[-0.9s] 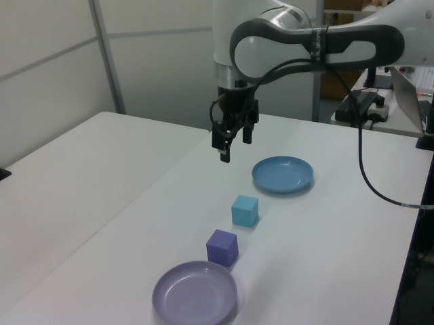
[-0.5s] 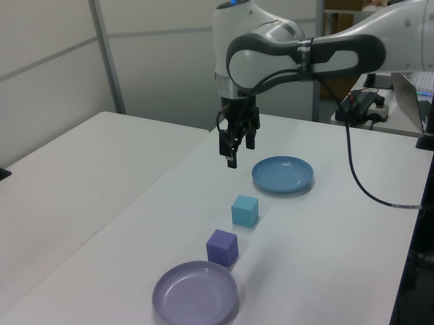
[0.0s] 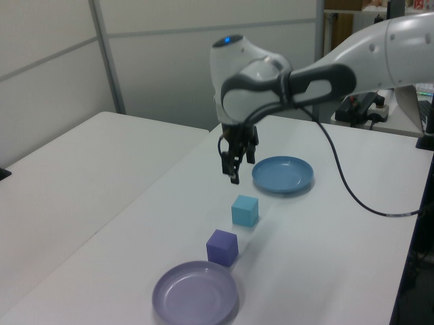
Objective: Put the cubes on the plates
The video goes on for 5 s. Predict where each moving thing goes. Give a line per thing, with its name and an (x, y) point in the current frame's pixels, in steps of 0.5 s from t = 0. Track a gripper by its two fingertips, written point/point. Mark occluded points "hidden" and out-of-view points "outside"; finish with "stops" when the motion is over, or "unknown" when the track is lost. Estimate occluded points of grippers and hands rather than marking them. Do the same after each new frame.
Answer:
light blue cube: (245, 211) (245, 209) (245, 207) (245, 207) (242, 208) (244, 210) (252, 179) (285, 169) (278, 171) stops
gripper: (251, 163)/(236, 182) (253, 181)/(240, 202) (252, 188)/(239, 210) (257, 175)/(243, 196) (251, 194)/(237, 211) (253, 199)/(240, 215) (260, 174)/(250, 183) (293, 163)/(283, 171) (276, 156)/(260, 166) (250, 176)/(233, 186) (235, 216)/(218, 231)

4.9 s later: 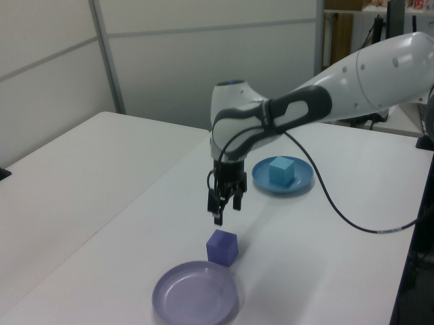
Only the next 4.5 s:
purple cube: (222, 248) (222, 248) (221, 244) (211, 260) (202, 274) (200, 277) stops
gripper: (237, 210)/(219, 224) (233, 236)/(216, 255) (228, 237)/(217, 249) (215, 250)/(203, 264) (207, 246)/(189, 267) (226, 194)/(204, 215) (264, 146)/(243, 162) (257, 135)/(236, 150) (254, 135)/(234, 151) (252, 132)/(233, 147)

